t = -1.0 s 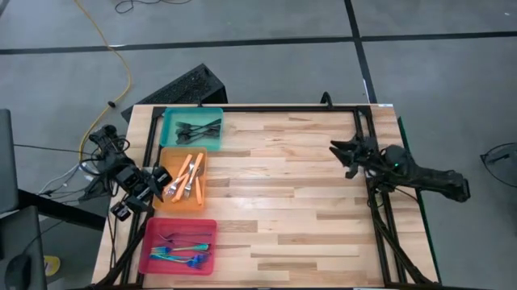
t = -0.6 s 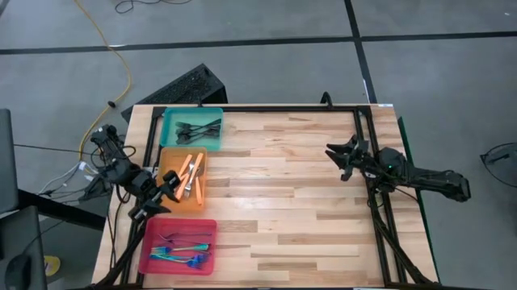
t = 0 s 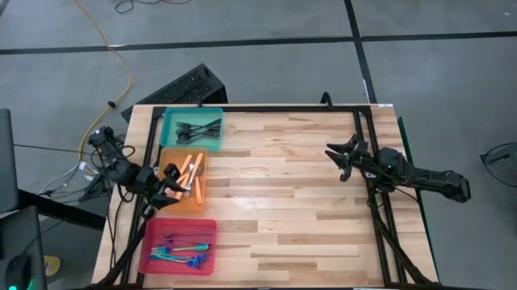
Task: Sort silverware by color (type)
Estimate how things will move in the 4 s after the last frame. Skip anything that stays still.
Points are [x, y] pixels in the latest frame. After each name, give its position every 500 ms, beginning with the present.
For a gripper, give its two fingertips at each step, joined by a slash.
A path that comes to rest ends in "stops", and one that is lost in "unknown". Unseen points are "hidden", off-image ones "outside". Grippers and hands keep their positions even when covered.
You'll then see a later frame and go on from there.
robot's left gripper: [185, 193]/[180, 202] [184, 193]/[178, 202] [186, 195]/[180, 204] [188, 196]/[183, 205] [194, 199]/[189, 208] stops

